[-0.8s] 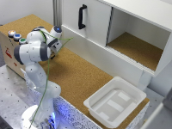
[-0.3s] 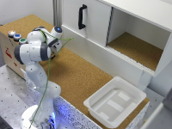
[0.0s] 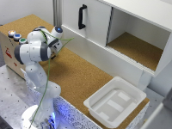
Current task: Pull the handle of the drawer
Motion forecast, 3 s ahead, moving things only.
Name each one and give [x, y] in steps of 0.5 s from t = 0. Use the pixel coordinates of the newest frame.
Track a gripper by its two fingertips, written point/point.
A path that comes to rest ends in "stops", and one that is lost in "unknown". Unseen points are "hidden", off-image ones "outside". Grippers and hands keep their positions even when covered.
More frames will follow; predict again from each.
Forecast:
wooden drawer with black handle: hidden hidden [41, 53] [44, 56] [47, 59] [49, 60] [49, 60]
gripper: [51, 49]/[50, 48] [54, 51]/[52, 49] [58, 54]/[56, 52] [62, 56]/[60, 55] [65, 59]/[64, 58] [67, 61]/[65, 59] [69, 61]/[62, 55]

